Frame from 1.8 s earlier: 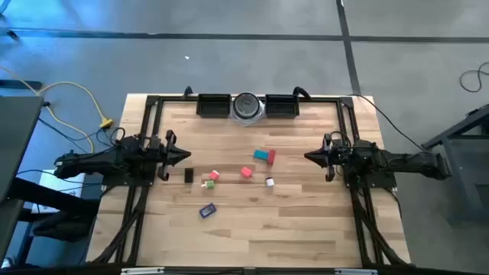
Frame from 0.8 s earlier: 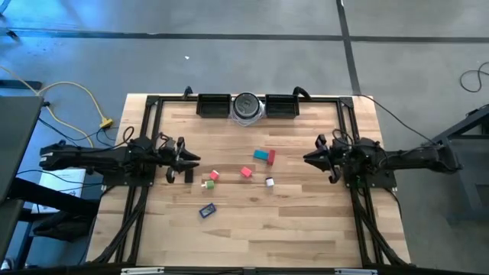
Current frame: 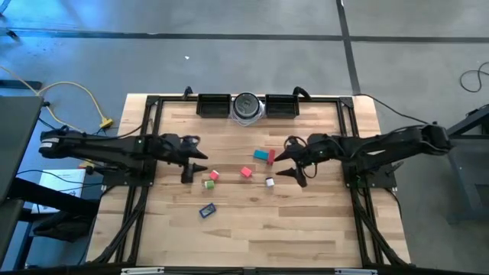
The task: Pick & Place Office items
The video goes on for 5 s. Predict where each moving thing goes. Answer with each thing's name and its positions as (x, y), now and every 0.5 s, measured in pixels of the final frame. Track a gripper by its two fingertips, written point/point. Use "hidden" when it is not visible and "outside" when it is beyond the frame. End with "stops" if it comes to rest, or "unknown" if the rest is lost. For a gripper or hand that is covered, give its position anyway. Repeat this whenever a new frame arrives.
red rectangular block: (271, 157) (271, 157) (271, 157) (271, 157) (271, 157) (271, 157) (270, 158) (269, 160) (269, 160) (265, 151) (259, 142)
robot's left gripper: (208, 159)/(208, 168) (211, 161)/(211, 171) (216, 154)/(217, 165) (217, 148)/(218, 159) (216, 147)/(217, 158) (215, 148)/(216, 158) (215, 148)/(216, 158) (215, 148)/(216, 158) (214, 148)/(215, 159) (214, 149)/(215, 159) (217, 146)/(218, 156)
robot's right gripper: (275, 173)/(274, 162) (277, 172)/(277, 162) (275, 164)/(277, 154) (274, 155)/(274, 145) (275, 155)/(270, 146) (279, 159)/(272, 152) (274, 156)/(266, 151) (275, 161)/(266, 156) (271, 157)/(267, 154) (267, 152)/(265, 148) (260, 143)/(260, 138)

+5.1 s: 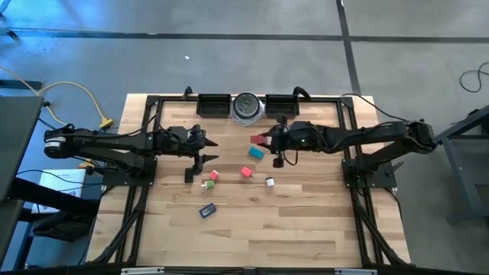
red rectangular block: (258, 140) (253, 142) (250, 145) (246, 147) (244, 149) (244, 148) (244, 148) (244, 148) (244, 148) (244, 147) (240, 143)
robot's left gripper: (218, 146)/(219, 156) (227, 146)/(227, 157) (235, 140)/(235, 152) (235, 141)/(236, 153) (236, 141)/(235, 154) (240, 142)/(239, 154) (242, 141)/(241, 153) (245, 144)/(244, 155) (245, 146)/(244, 152) (245, 145)/(244, 152) (239, 139)/(240, 145)
robot's right gripper: (258, 143)/(258, 137) (252, 146)/(253, 140) (248, 151)/(248, 146) (244, 154)/(244, 148) (243, 153)/(243, 148) (243, 152)/(243, 146) (243, 153)/(243, 147) (243, 153)/(243, 147) (243, 153)/(243, 147) (243, 154)/(244, 137) (244, 154)/(245, 136)

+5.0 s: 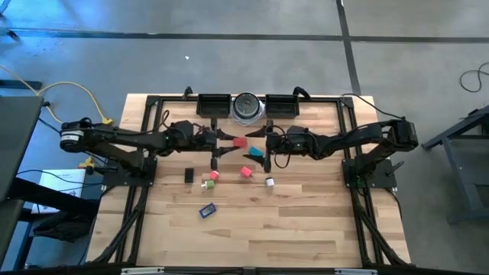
red rectangular block: (240, 143) (235, 124) (222, 106) (210, 100) (196, 106) (187, 108) (188, 103) (193, 99) (202, 95) (206, 98) (208, 100)
robot's left gripper: (239, 139)/(240, 145) (234, 119)/(235, 125) (219, 98)/(222, 102) (210, 101)/(213, 105) (191, 105)/(193, 110) (185, 107)/(188, 112) (186, 102)/(190, 105) (192, 96)/(196, 99) (201, 93)/(204, 96) (207, 96)/(210, 98) (208, 99)/(211, 102)
robot's right gripper: (244, 154)/(245, 136) (248, 159)/(250, 143) stops

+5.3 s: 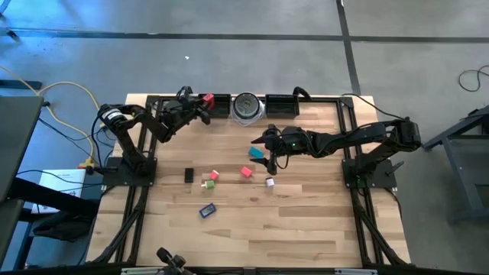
robot's left gripper: (207, 99)/(211, 101) (207, 100)/(210, 102) (206, 101)/(210, 103) (205, 101)/(210, 103) (205, 101)/(210, 103) (212, 95)/(216, 99) (208, 113)/(211, 120) (207, 146)/(205, 153) (202, 154)/(200, 162) (197, 159)/(196, 168) (199, 160)/(198, 169)
robot's right gripper: (250, 159)/(251, 144) (250, 159)/(251, 143) (250, 159)/(251, 143) (250, 159)/(251, 143) (250, 159)/(251, 143) (251, 160)/(251, 144) (252, 164)/(251, 148) (256, 177)/(251, 163) (262, 172)/(255, 156) (264, 172)/(261, 157) (259, 170)/(260, 155)

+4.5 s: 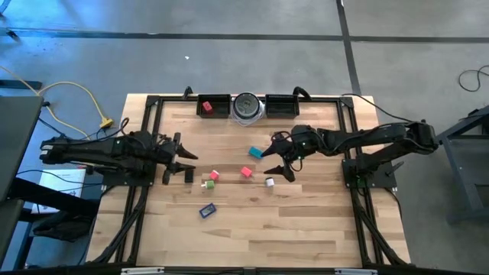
teal rectangular block: (256, 153) (256, 153) (256, 153) (256, 153) (256, 153) (256, 153) (256, 153) (256, 153) (255, 152) (249, 151) (246, 151)
robot's left gripper: (197, 159)/(196, 168) (199, 160)/(198, 169) (202, 159)/(201, 167) (203, 158)/(203, 166) (204, 156)/(204, 164) (210, 157)/(209, 166) stops
robot's right gripper: (264, 172)/(261, 157) (259, 170)/(260, 155) (256, 160)/(259, 146) (255, 157)/(259, 144) (256, 156)/(259, 143) (255, 161)/(259, 148) (256, 160)/(260, 148) (256, 160)/(259, 149) (256, 157)/(258, 151) (249, 157)/(251, 151) (245, 154)/(246, 147)

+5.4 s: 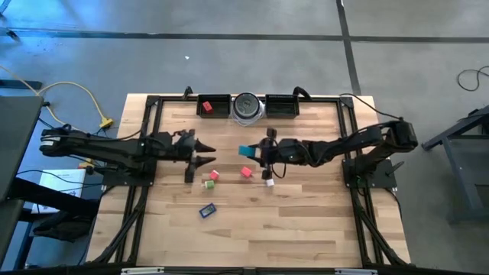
teal rectangular block: (247, 151) (248, 150) (248, 151) (246, 152) (244, 152) (244, 153) (244, 153) (243, 155) (241, 157) (239, 156) (238, 155)
robot's left gripper: (217, 150)/(217, 158) (231, 149)/(230, 155) (232, 147)/(231, 151) (239, 151)/(238, 155) (241, 151)/(240, 155) (241, 152)/(241, 154) (241, 153)/(241, 155) (240, 155)/(239, 157) (238, 158)/(237, 161) (235, 156)/(235, 159) (234, 157)/(234, 161)

